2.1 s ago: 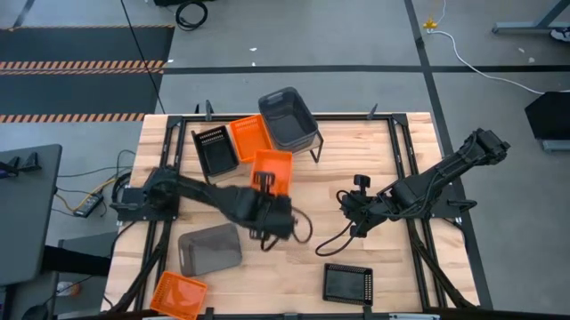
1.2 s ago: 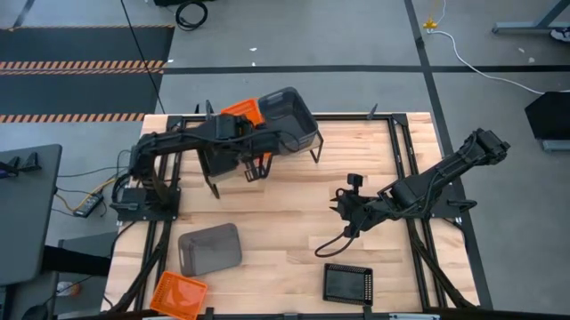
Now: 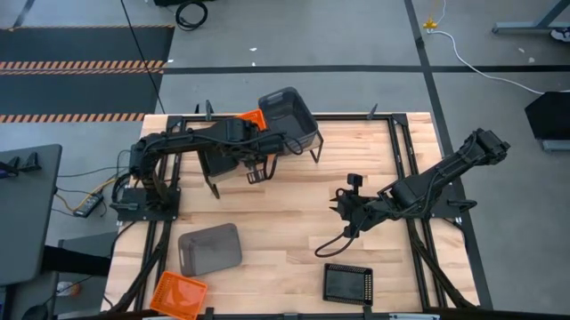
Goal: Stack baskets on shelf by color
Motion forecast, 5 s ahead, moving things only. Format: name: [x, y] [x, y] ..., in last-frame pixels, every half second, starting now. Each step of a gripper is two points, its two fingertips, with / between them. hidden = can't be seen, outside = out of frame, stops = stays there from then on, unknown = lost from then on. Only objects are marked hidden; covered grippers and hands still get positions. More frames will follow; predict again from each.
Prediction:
gray translucent basket: [210, 250] [210, 250] [210, 250] [210, 250] [210, 250] [210, 250] [210, 250] [210, 250] [211, 250] [225, 241] [248, 227]
robot's left gripper: [256, 153]/[257, 156] [256, 150]/[257, 154] [254, 145]/[258, 155] [258, 146]/[262, 157] [245, 205]/[248, 215] [237, 240]/[245, 248] [235, 234]/[247, 237] [233, 247]/[244, 249] [238, 246]/[250, 249] [253, 250]/[260, 253] [263, 253]/[264, 253]
robot's right gripper: [330, 207]/[331, 201] [330, 207]/[331, 201] [330, 207]/[331, 201] [330, 208]/[330, 202] [328, 211]/[329, 205] [323, 204]/[322, 198] [317, 189]/[317, 183] [316, 183]/[315, 177] [316, 181]/[315, 176] [319, 181]/[318, 175] [322, 179]/[321, 174]

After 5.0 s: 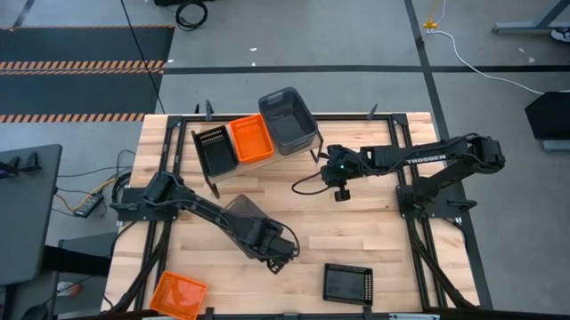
gray translucent basket: [248, 227] [275, 235] [270, 221] [270, 189] [273, 157] [277, 125] [281, 92] [283, 104] [285, 113] [287, 123] [287, 124]
robot's left gripper: [263, 253]/[264, 253] [275, 269]/[275, 271] [271, 250]/[271, 250] [270, 225]/[270, 225] [278, 188]/[278, 189] [283, 145]/[283, 145] [284, 126]/[284, 126] [287, 131]/[287, 131] stops
robot's right gripper: [322, 179]/[321, 174] [323, 182]/[323, 177] [330, 185]/[329, 180] [333, 187]/[333, 182] [333, 189]/[334, 184] [333, 199]/[334, 194] [333, 205]/[334, 200] stops

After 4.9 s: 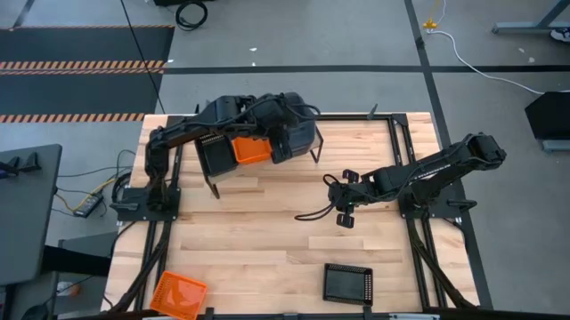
robot's left gripper: [288, 128]/[289, 134] [290, 132]/[291, 134] [291, 134]/[293, 138] [291, 138]/[292, 141] [293, 138]/[295, 143] [291, 138]/[292, 143] [285, 189]/[286, 195] [285, 234]/[285, 239] [291, 254]/[290, 257] [296, 273]/[296, 276] [301, 280]/[301, 283]
robot's right gripper: [332, 205]/[333, 200] [332, 205]/[333, 200] [332, 205]/[333, 200] [332, 205]/[332, 199] [333, 203]/[333, 197] [332, 198]/[332, 193] [330, 200]/[330, 194] [330, 217]/[328, 211] [324, 232]/[322, 226] [331, 269]/[327, 263] [367, 279]/[359, 265]

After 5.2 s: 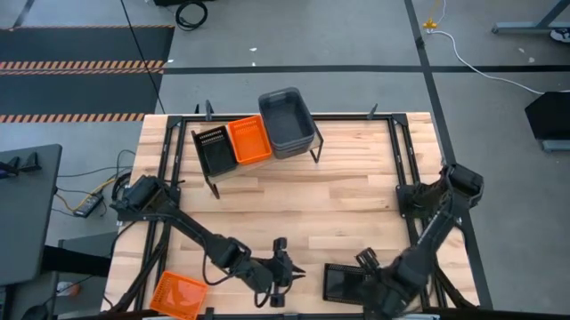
black plastic basket: [347, 284] [347, 285] [337, 296] [333, 299] [332, 300] [331, 298] [318, 278] [303, 253] [296, 242] stops
robot's left gripper: [305, 273]/[305, 276] [313, 256]/[313, 259] [313, 254]/[313, 257] [312, 259]/[312, 261] [311, 260]/[312, 262] [311, 260]/[312, 262] [311, 260]/[312, 261] [311, 261]/[311, 263] [304, 266]/[304, 268] [285, 259]/[284, 265] [282, 249]/[278, 263]
robot's right gripper: [376, 290]/[366, 275] [386, 295]/[373, 284] [371, 290]/[361, 282] [366, 303]/[358, 293] [365, 315]/[355, 305] [359, 310]/[351, 299] [343, 286]/[339, 279] [320, 254]/[319, 253] [320, 248]/[317, 244] [337, 276]/[328, 258] [341, 280]/[334, 263]

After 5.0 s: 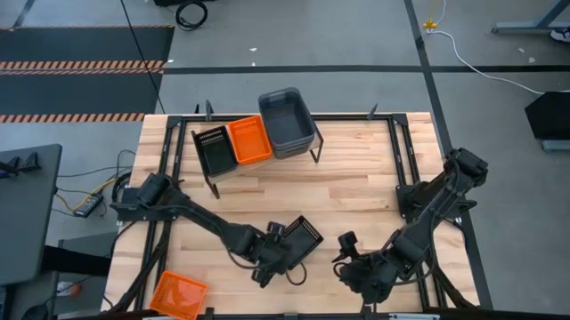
black plastic basket: [295, 242] [291, 235] [281, 215] [262, 177] [243, 157] [223, 150] [212, 147] stops
robot's left gripper: [282, 249]/[278, 263] [281, 254]/[280, 254] [273, 238]/[273, 239] [263, 205]/[263, 205] [237, 180]/[237, 181] [215, 167]/[215, 167] [213, 170]/[214, 171] [218, 169]/[218, 172] [214, 164]/[217, 171] [213, 158]/[216, 166] [215, 165]/[218, 174]
robot's right gripper: [341, 280]/[334, 263] [345, 281]/[340, 264] [344, 271]/[339, 256] [329, 248]/[325, 235] [322, 232]/[319, 220] [317, 216]/[314, 204] [316, 215]/[314, 202] [317, 218]/[315, 205] [317, 221]/[316, 208] stops

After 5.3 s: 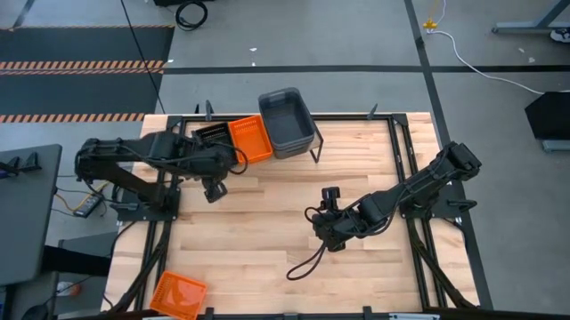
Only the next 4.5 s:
orange plastic basket: [179, 295] [179, 295] [179, 295] [179, 295] [179, 295] [179, 296] [198, 275] [222, 240] [246, 202] [260, 180]
robot's left gripper: [218, 168]/[222, 176] [214, 217]/[219, 224] [204, 284]/[211, 290] [190, 307]/[199, 313] [195, 303]/[207, 310] [197, 303]/[207, 308] [215, 292]/[216, 293] [229, 266]/[229, 266] [261, 235]/[261, 235] [267, 195]/[267, 195]
robot's right gripper: [318, 223]/[316, 210] [318, 225]/[317, 211] [318, 225]/[317, 212] [319, 228]/[317, 215] [319, 228]/[317, 215] [319, 228]/[317, 215] [319, 228]/[317, 215] [324, 225]/[323, 212] [331, 229]/[331, 216] [337, 228]/[338, 216]

